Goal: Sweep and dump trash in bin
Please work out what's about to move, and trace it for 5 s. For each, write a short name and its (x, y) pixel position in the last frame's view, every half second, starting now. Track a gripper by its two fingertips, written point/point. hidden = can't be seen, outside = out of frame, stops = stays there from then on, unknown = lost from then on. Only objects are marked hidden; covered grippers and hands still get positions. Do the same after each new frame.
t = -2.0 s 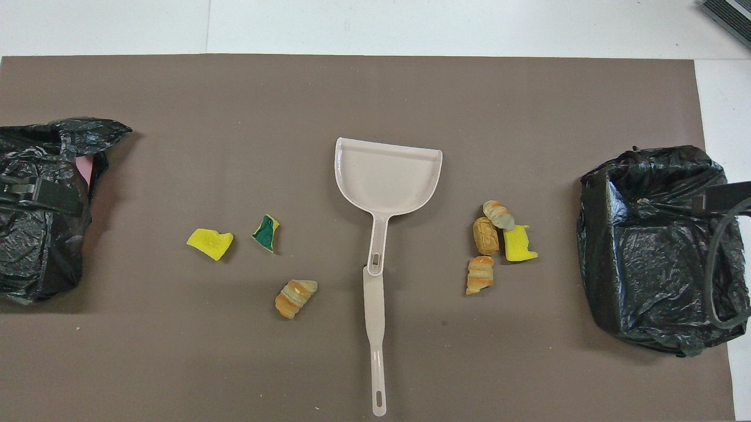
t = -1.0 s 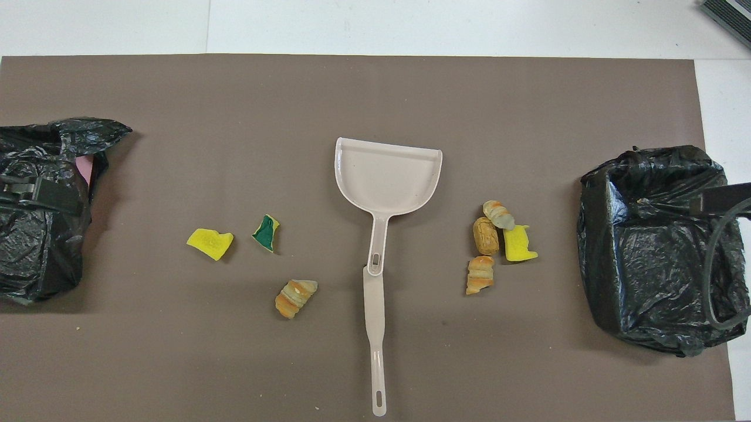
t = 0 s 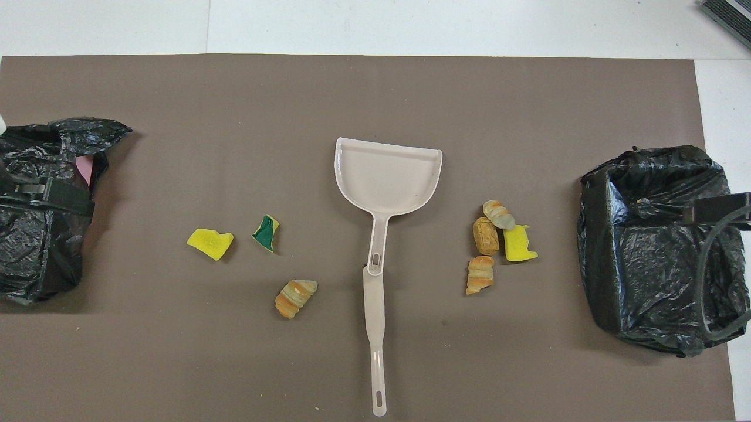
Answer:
beige dustpan: (386, 192) (386, 192) (386, 192) (386, 192) (386, 192) (386, 192) (386, 192) (383, 188) (374, 176) (400, 152) (418, 168)
beige hand brush: (375, 340) (375, 340) (375, 340) (375, 340) (375, 340) (375, 340) (375, 340) (374, 342) (369, 347) (349, 338) (286, 304)
left gripper: (82, 191)/(80, 211) (91, 197)/(89, 216) (241, 256)/(238, 273) (292, 286)/(289, 304) (354, 355)/(375, 358) (364, 371)/(390, 371) (366, 373)/(387, 373) (368, 374)/(380, 374) (361, 376)/(372, 377) (339, 366)/(351, 367) (280, 327)/(292, 327)
right gripper: (689, 203)/(690, 224) (678, 205)/(680, 226) (563, 193)/(566, 214) (507, 180)/(509, 202) (422, 186)/(437, 199) (389, 206)/(410, 214) (368, 232)/(388, 234) (373, 232)/(385, 232) (378, 225)/(389, 224) (427, 206)/(438, 201) (469, 207)/(476, 197)

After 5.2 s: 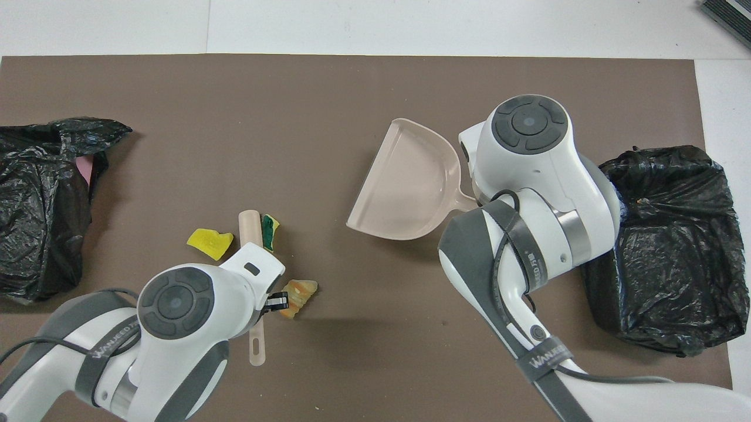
beige dustpan: (418, 185) (392, 250) (379, 261) (368, 267) (366, 267) (365, 267) (365, 267) (367, 271) (371, 277) (373, 280) (368, 276)
beige hand brush: (253, 287) (187, 273) (173, 274) (169, 277) (255, 294) (301, 296) (310, 289) (292, 298) (317, 319) (335, 327) (307, 281)
yellow sponge piece: (210, 243) (210, 243) (210, 243) (210, 243) (294, 242) (344, 242) (367, 243) (368, 246) (368, 251) stops
green and yellow sponge piece: (266, 232) (266, 232) (266, 232) (266, 232) (313, 218) (331, 214) (331, 216) (330, 220) (327, 225) (326, 227) (318, 219)
striped croissant: (296, 298) (296, 298) (296, 298) (296, 298) hidden hidden hidden (325, 302) (356, 305) (373, 304) (373, 301)
left gripper: (250, 307)/(262, 307) (185, 290)/(197, 289) (170, 291)/(181, 290) (165, 294)/(177, 294) (245, 317)/(257, 319) (288, 320)/(300, 324) (299, 312)/(310, 315) (282, 319)/(294, 321) (308, 341)/(320, 343) (327, 351)/(339, 352) (294, 305)/(305, 308)
right gripper: (478, 215)/(482, 203) (459, 262)/(460, 250) (443, 277)/(445, 265) (431, 287)/(434, 275) (426, 287)/(430, 275) (425, 287)/(428, 275) (425, 287)/(428, 275) (427, 289)/(431, 277) (433, 292)/(435, 281) (435, 294)/(438, 282) (428, 296)/(432, 285)

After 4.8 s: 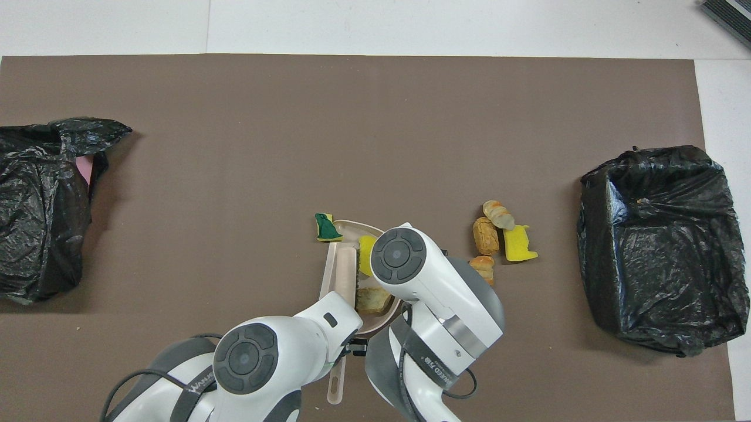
beige dustpan: (373, 280) (362, 271) (359, 267) (359, 265) (359, 265) (366, 251) (436, 218) (642, 208) (719, 243) (721, 274) (725, 282)
beige hand brush: (341, 324) (268, 235) (261, 215) (299, 250) (312, 263) (276, 252) (272, 269) (325, 322) (346, 343) (351, 350) (351, 351)
yellow sponge piece: (370, 254) (375, 245) (373, 240) (375, 239) (376, 243) (386, 236) (459, 212) (657, 199) (739, 228) (709, 248) (708, 255)
green and yellow sponge piece: (326, 227) (309, 210) (305, 209) (340, 227) (359, 236) (364, 226) (429, 196) (621, 187) (709, 224) (650, 249) (643, 250)
striped croissant: (373, 301) hidden hidden hidden hidden (365, 272) (436, 247) (636, 240) (724, 273) (676, 286) (646, 291)
left gripper: (333, 348)/(345, 349) (251, 258)/(261, 263) (243, 234)/(254, 240) (280, 268)/(291, 275) (294, 281)/(305, 288) (262, 269)/(273, 274) (261, 284)/(273, 287) (320, 343)/(332, 343) (343, 371)/(355, 370) (347, 376)/(359, 375) (340, 357)/(364, 357)
right gripper: (435, 294)/(438, 282) (420, 299)/(425, 288) (419, 297)/(424, 286) (419, 293)/(424, 282) (419, 293)/(424, 282) (428, 281)/(433, 270) (510, 254)/(514, 242) (728, 247)/(732, 236) outside outside outside

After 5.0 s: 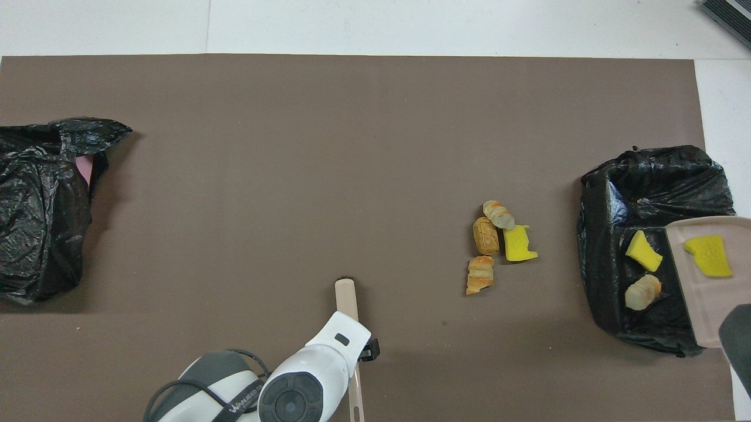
beige dustpan: (725, 282) (716, 281) (725, 289) (694, 301) (570, 270) (450, 198) (401, 173) (338, 160) (330, 161) stops
yellow sponge piece: (709, 256) (683, 261) (680, 265) hidden (678, 265) stops
left gripper: (339, 355)/(365, 355) (268, 251)/(267, 269) (177, 201)/(175, 220) (113, 179)/(111, 198) (95, 188)/(92, 206) (87, 200)/(85, 219) (88, 204)/(86, 223) (89, 208)/(87, 227) (99, 211)/(96, 229) (124, 211)/(120, 230) (156, 202)/(152, 222)
right gripper: outside outside outside outside (650, 309)/(655, 297) (485, 274)/(496, 266) (419, 247)/(431, 242) (337, 214)/(348, 213) (327, 214)/(345, 212) (324, 221)/(349, 219) (324, 248)/(350, 246)

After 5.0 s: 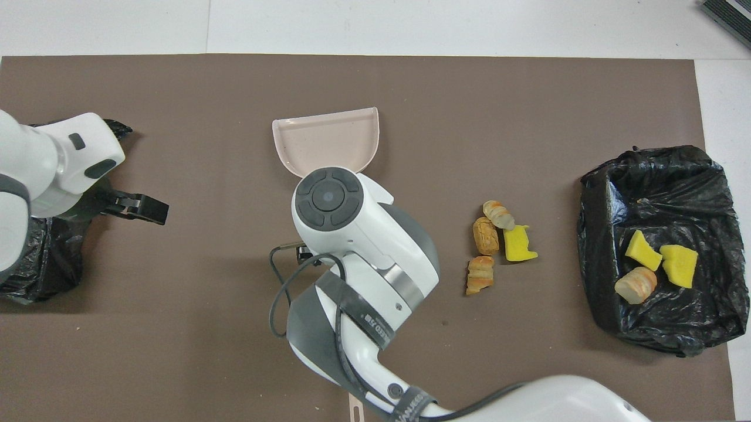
beige dustpan: (329, 161) (329, 161) (329, 161) (329, 161) (328, 160) (320, 154) (299, 144) (291, 162) (301, 204) (322, 239) (339, 250)
beige hand brush: (351, 351) (351, 351) (351, 351) (351, 351) (357, 336) (405, 314) (539, 259) (561, 260) (524, 268) (488, 276) (459, 279)
small pale croissant piece: (499, 215) (499, 215) (499, 215) (499, 215) (499, 215) (499, 215) (499, 215) (499, 215) (481, 215) (457, 217) (432, 205)
brown bread roll: (485, 236) (485, 236) (485, 236) (485, 236) (485, 236) (485, 236) (485, 236) (485, 236) (465, 235) (440, 235) (416, 228)
orange croissant piece: (480, 274) (480, 274) (480, 274) (480, 274) (480, 274) (480, 274) (480, 274) (480, 274) (475, 278) (465, 284) (456, 289)
notched yellow sponge piece: (519, 244) (519, 244) (519, 244) (519, 244) (519, 244) (519, 244) (519, 244) (519, 244) (492, 247) (459, 251) (429, 253)
left gripper: (160, 202)/(155, 222) (286, 184)/(285, 205) (323, 198)/(347, 196) (325, 203)/(349, 201) (329, 203)/(341, 201) (315, 199)/(327, 199) (260, 194)/(271, 200) (222, 206)/(230, 215) (227, 222)/(231, 233) (254, 238)/(256, 250) (273, 252)/(274, 264)
right gripper: (324, 251)/(350, 249) (342, 386)/(368, 383) (343, 401)/(368, 398) (349, 402)/(363, 401) (360, 388)/(372, 386) (408, 365)/(420, 363) (540, 306)/(552, 305) (569, 302)/(580, 299) (529, 308)/(541, 305) (489, 315)/(501, 312) (460, 316)/(471, 315)

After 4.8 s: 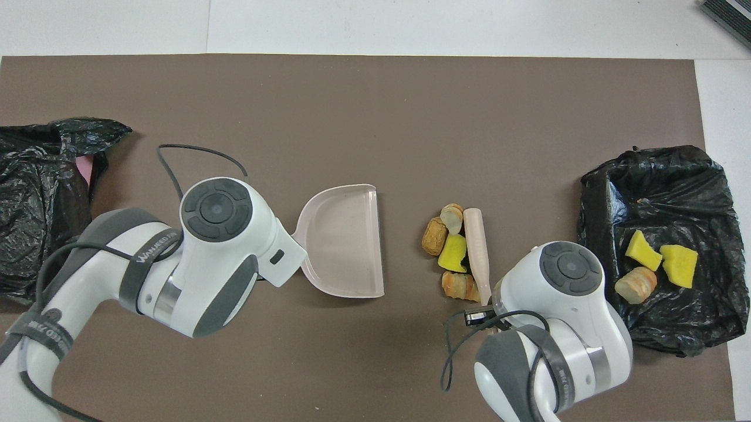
beige dustpan: (330, 244) (349, 258) (350, 259) (351, 259) (355, 258) (358, 258) (357, 258) (364, 272) (366, 287) (366, 292) (364, 282)
beige hand brush: (482, 278) (434, 280) (440, 275) (473, 258) (472, 242) (451, 239) (476, 249) (508, 307) (469, 320) (437, 320) (437, 310)
small pale croissant piece: (452, 218) (411, 191) (411, 191) (411, 191) (409, 203) (408, 214) (379, 251) (382, 267) (385, 282) (380, 287) (370, 278)
brown bread roll: (434, 236) (396, 219) (379, 220) (372, 220) (373, 220) (374, 220) (367, 221) (373, 235) (376, 249) (376, 254) (369, 245)
orange croissant piece: (460, 286) (451, 293) (451, 293) (451, 293) hidden hidden (451, 293) (451, 293) (429, 292) (408, 286) (396, 272)
notched yellow sponge piece: (453, 253) (403, 252) (385, 258) (377, 260) (380, 260) (384, 259) (359, 280) (366, 297) (369, 310) (369, 314) (363, 306)
left gripper: (263, 245)/(264, 257) (284, 260)/(285, 272) (286, 261)/(287, 273) (286, 261)/(287, 273) (291, 261)/(292, 273) (295, 261)/(296, 273) (292, 266)/(295, 278) (301, 279)/(303, 291) (302, 294)/(304, 306) (300, 300)/(303, 311) (298, 291)/(300, 303)
right gripper: (483, 316)/(495, 314) (434, 316)/(445, 315) (439, 312)/(451, 311) (481, 299)/(492, 296) (489, 281)/(499, 275) (469, 274)/(479, 267) (485, 285)/(496, 281) (511, 348)/(523, 346) (470, 360)/(481, 358) (437, 358)/(449, 357) (437, 350)/(449, 349)

